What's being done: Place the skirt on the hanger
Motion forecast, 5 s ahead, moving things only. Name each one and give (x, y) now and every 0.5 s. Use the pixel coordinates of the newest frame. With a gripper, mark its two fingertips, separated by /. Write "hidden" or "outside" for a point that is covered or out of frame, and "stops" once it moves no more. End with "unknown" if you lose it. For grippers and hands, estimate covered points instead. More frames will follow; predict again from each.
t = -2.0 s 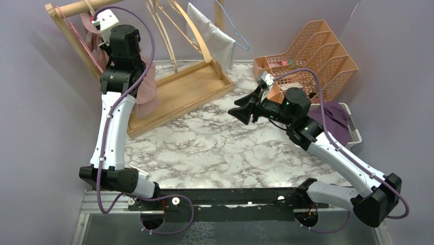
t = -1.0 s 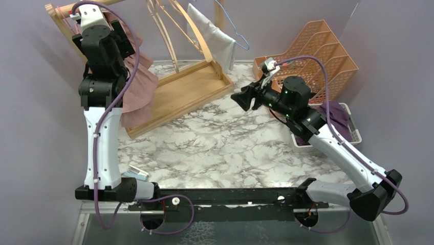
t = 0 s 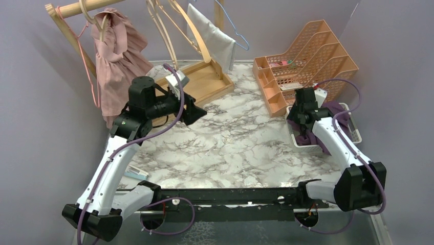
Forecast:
purple pleated skirt: (321, 126) (318, 122) (301, 109) (269, 96) (259, 111) (241, 125) (233, 142) stops
white plastic basket: (323, 127) (321, 127) (315, 127) (303, 127) (303, 127) (303, 127) (302, 127) (308, 126) (314, 125) stops
robot's left gripper: (197, 100)/(206, 111) (198, 104)/(208, 112) (188, 97)/(205, 105) (188, 96)/(205, 102) (184, 94)/(201, 98) (174, 94)/(193, 95) (188, 124)/(203, 124) (200, 134)/(213, 134) (204, 134)/(216, 135) (199, 146)/(210, 146) (199, 155)/(208, 155)
robot's right gripper: (295, 117)/(309, 124) (303, 117)/(303, 117) (299, 68)/(300, 68) (292, 49)/(292, 49) (270, 59)/(270, 59) (245, 78)/(245, 78) (246, 127)/(247, 127) (261, 126)/(271, 129) (256, 122)/(266, 125) (251, 105)/(261, 109) (251, 112)/(258, 114)

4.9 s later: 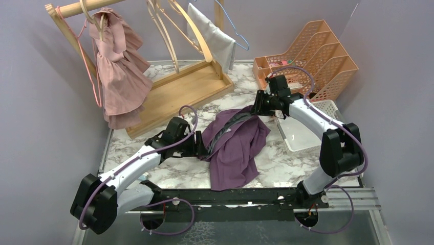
purple pleated skirt: (233, 145) (233, 140) (224, 125) (223, 130) (223, 150) (222, 160) stops
robot's left gripper: (199, 154)/(208, 154) (201, 146)/(201, 146) (181, 103)/(181, 103) (174, 99)/(174, 99) (189, 144)/(189, 144) (187, 134)/(197, 134) (170, 89)/(193, 92) (150, 44)/(171, 38) (157, 37)/(173, 32) (162, 36)/(168, 33) (164, 38)/(171, 35)
robot's right gripper: (251, 112)/(258, 114) (257, 113)/(257, 113) (276, 86)/(277, 86) (281, 87)/(281, 87) (265, 136)/(267, 136) (260, 120)/(270, 120) (254, 94)/(262, 92) (246, 93)/(254, 91) (246, 97)/(253, 96) stops

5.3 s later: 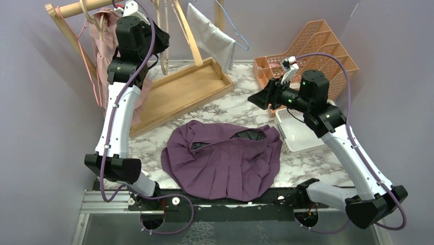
beige hanger with wide hook: (161, 30) (153, 31) (150, 35) (148, 56) (160, 95) (192, 117) (205, 130) (210, 134) (210, 135) (228, 135) (247, 136)
wooden hanger with crossbar: (184, 25) (175, 24) (174, 24) (176, 24) (181, 24) (185, 21) (184, 18) (180, 24) (174, 24) stops
robot's left gripper: (164, 35)/(166, 34) (153, 32)/(154, 32) (145, 30)/(145, 30) (141, 63)/(142, 63) (160, 111)/(160, 111) (175, 128)/(175, 128) (189, 137)/(189, 137) (192, 139)/(192, 139) (193, 139)/(193, 139) (182, 121)/(190, 128) (185, 140)/(194, 139)
robot's right gripper: (249, 98)/(256, 96) (250, 98)/(256, 96) (250, 98)/(256, 96) (248, 98)/(257, 95) (245, 99)/(254, 91) (242, 107)/(247, 94) (220, 126)/(220, 109) (210, 129)/(208, 124) (207, 129)/(207, 129) (221, 123)/(221, 122) (242, 134)/(242, 133)

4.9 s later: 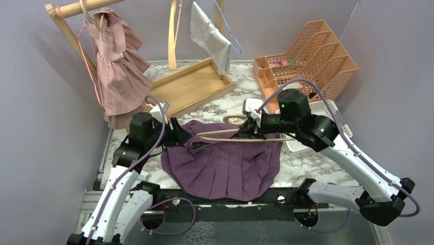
beige hanger with wide hook: (245, 134) (248, 137) (245, 137) (240, 138) (239, 136) (238, 135) (234, 136) (226, 137) (220, 138) stops
wooden hanger with crossbar: (174, 24) (176, 24) (181, 25) (182, 25) (182, 25) (186, 25) stops
robot's left gripper: (184, 135)/(192, 135) (189, 146)/(195, 145) (193, 151)/(196, 151) (193, 147)/(193, 147) (194, 141)/(194, 141) (195, 140)/(195, 140) (197, 138)/(197, 138) (207, 139)/(207, 139) (201, 132)/(213, 136) (193, 123)/(203, 138) (203, 129)/(206, 139)
robot's right gripper: (238, 130)/(238, 129) (244, 136)/(244, 135) (238, 133)/(239, 132) (237, 135)/(237, 134) (236, 134)/(236, 133) (241, 123)/(241, 122) (233, 133)/(233, 132) (220, 136)/(221, 135) (215, 137)/(216, 136) stops

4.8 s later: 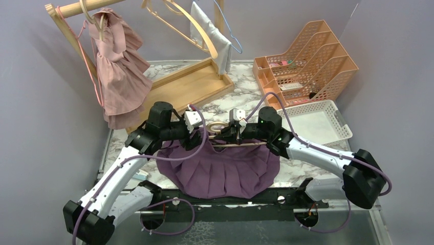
purple pleated skirt: (219, 161) (218, 160) (217, 158) (216, 152) (212, 145) (212, 144) (211, 144) (208, 145) (209, 146) (211, 146) (214, 145)
beige hanger with wide hook: (220, 138) (223, 136) (223, 129) (221, 114) (220, 102) (220, 99) (220, 97) (216, 99) (214, 109) (212, 113) (213, 113)
robot's left gripper: (200, 129)/(205, 141) (208, 133)/(209, 141) (208, 135)/(208, 136) (203, 119)/(204, 120) (204, 105)/(204, 107) (205, 105)/(206, 106) (205, 103)/(205, 104) (201, 105)/(201, 106) (195, 113)/(196, 115) (191, 119)/(192, 120) (193, 123)/(193, 124)
robot's right gripper: (214, 136)/(214, 136) (214, 136)/(214, 135) (218, 132)/(219, 120) (245, 116)/(253, 107) (253, 119)/(265, 121) (239, 125)/(251, 127) (241, 133)/(247, 134) (247, 134)/(251, 135) (263, 109)/(263, 110) (264, 98)/(264, 98) (260, 98)/(261, 98)

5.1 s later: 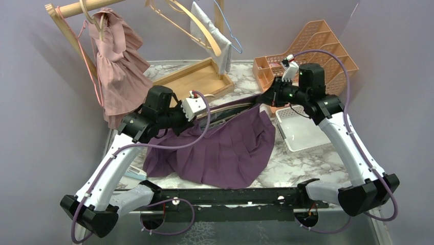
purple pleated skirt: (214, 145) (214, 145) (214, 153) (217, 153) (217, 153) (219, 151) (220, 149) (220, 149) (219, 149) (218, 149) (207, 153)
beige hanger with wide hook: (213, 112) (219, 109) (218, 122) (218, 125) (218, 127) (224, 130) (227, 129) (222, 126) (220, 125) (220, 126) (214, 128)
robot's left gripper: (193, 122)/(194, 123) (199, 115)/(200, 117) (203, 129)/(203, 130) (206, 130)/(207, 131) (206, 131)/(207, 132) (204, 132)/(205, 135) (190, 121)/(195, 133) (198, 108)/(202, 120) (203, 123)/(205, 130) (203, 128)/(203, 128) (195, 131)/(195, 131)
robot's right gripper: (259, 98)/(259, 98) (238, 108)/(238, 108) (233, 118)/(234, 116) (232, 121)/(234, 113) (221, 127)/(219, 117) (219, 129)/(219, 127) (229, 124)/(228, 122) (223, 122)/(223, 120) (222, 122)/(221, 120) (222, 122)/(221, 120) (230, 128)/(230, 124)

